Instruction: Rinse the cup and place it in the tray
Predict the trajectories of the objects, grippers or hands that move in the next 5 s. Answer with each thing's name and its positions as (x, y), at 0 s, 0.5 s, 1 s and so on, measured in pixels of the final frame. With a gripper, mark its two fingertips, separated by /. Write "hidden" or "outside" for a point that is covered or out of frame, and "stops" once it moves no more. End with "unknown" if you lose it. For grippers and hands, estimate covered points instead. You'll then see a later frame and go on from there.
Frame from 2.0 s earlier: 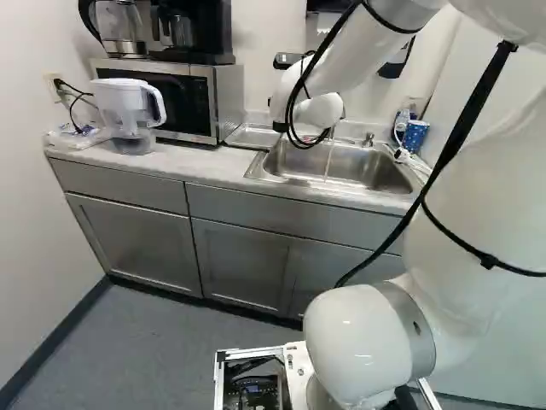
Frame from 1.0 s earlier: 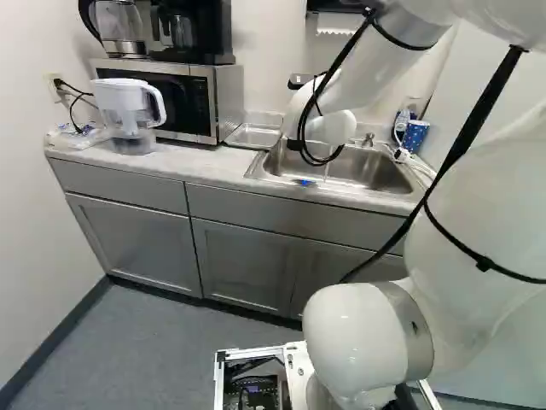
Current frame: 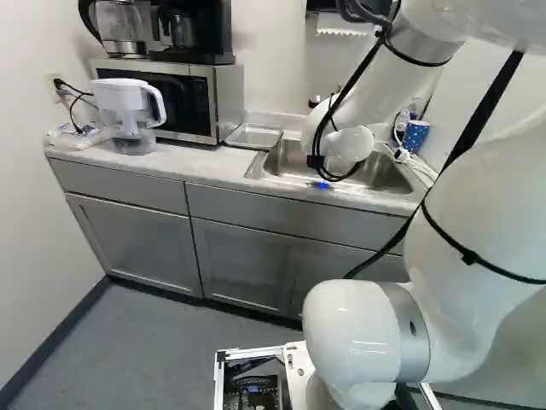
dark plastic cup: (317, 148) (327, 147) (337, 147) stops
robot gripper: (308, 143)/(328, 144) (318, 142)/(337, 144) (327, 142)/(347, 144) stops

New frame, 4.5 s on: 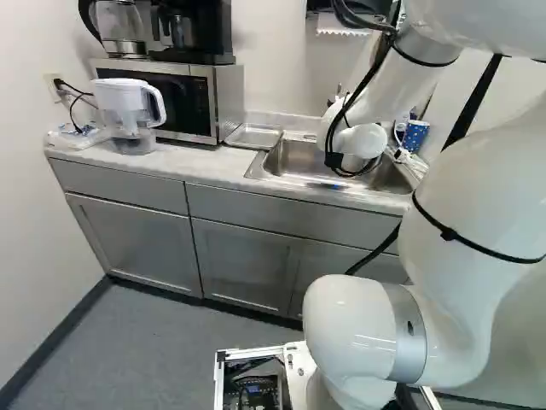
dark plastic cup: (336, 148) (336, 148) (336, 148) (336, 148) (336, 148) (331, 147) (320, 146) (311, 141) (310, 133) (311, 127) (311, 122)
robot gripper: (327, 143)/(346, 145) (327, 143)/(346, 145) (327, 143)/(346, 145) (327, 143)/(346, 145) (327, 143)/(346, 145) (322, 142)/(342, 144) (310, 140)/(330, 142) (302, 136)/(321, 138) (301, 128)/(320, 130) (302, 122)/(322, 124) (302, 117)/(322, 119)

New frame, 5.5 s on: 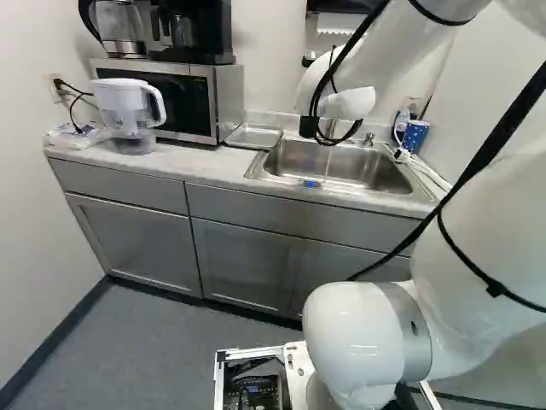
dark plastic cup: (311, 115) (310, 114) (309, 113) (307, 111) (306, 109) (306, 107) stops
robot gripper: (301, 110)/(322, 112) (301, 108)/(321, 112) (301, 105)/(320, 112) (302, 101)/(318, 113) (302, 98)/(316, 114) (305, 96)/(314, 114) (308, 95)/(311, 115) stops

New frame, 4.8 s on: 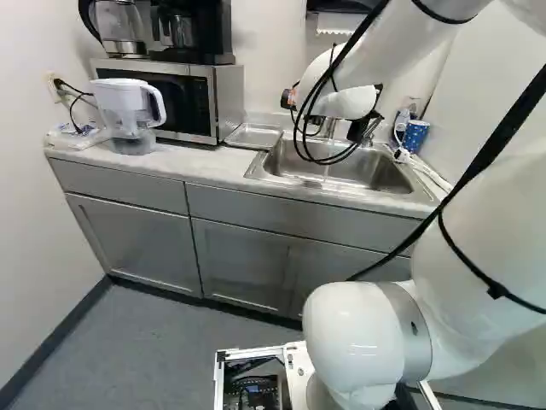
dark plastic cup: (305, 103) (305, 103) (305, 104) (305, 106) (305, 107) (306, 109) (307, 111) (308, 113) (310, 114) (307, 113) (297, 111)
robot gripper: (312, 95)/(307, 114) (312, 95)/(307, 114) (311, 95)/(308, 115) (309, 95)/(311, 115) (305, 96)/(314, 115) (303, 98)/(316, 114) (301, 101)/(318, 113) (301, 104)/(319, 113) (301, 108)/(321, 112) (298, 108)/(318, 111) (287, 106)/(308, 108)

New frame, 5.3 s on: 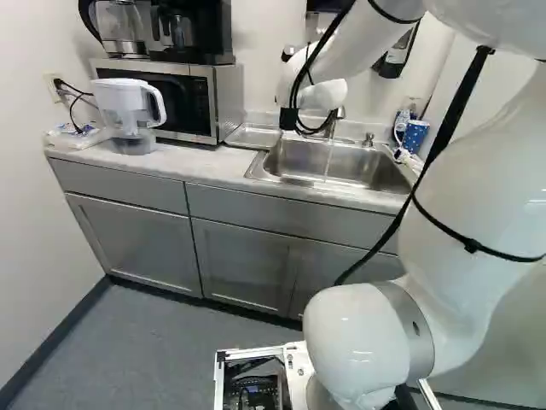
dark plastic cup: (289, 109) (277, 106) (267, 103) (261, 104) (260, 111) (260, 119) (258, 124) stops
robot gripper: (280, 104)/(299, 106) (268, 101)/(288, 102) (257, 99)/(277, 100) (251, 100)/(271, 100) (251, 107)/(270, 108) (250, 114)/(270, 115) (246, 117)/(274, 117) (245, 113)/(276, 114) (245, 104)/(276, 105) (247, 95)/(278, 97) (252, 87)/(283, 89)

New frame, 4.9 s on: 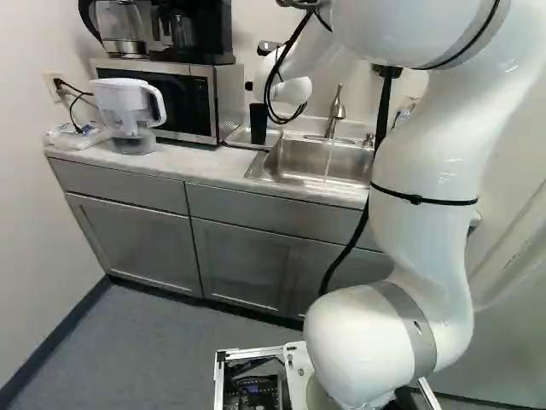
robot gripper: (250, 88)/(281, 90) (262, 83)/(293, 85) (275, 84)/(305, 88) (286, 80)/(314, 88) (296, 77)/(323, 87) (302, 73)/(327, 83) (307, 71)/(332, 81) stops

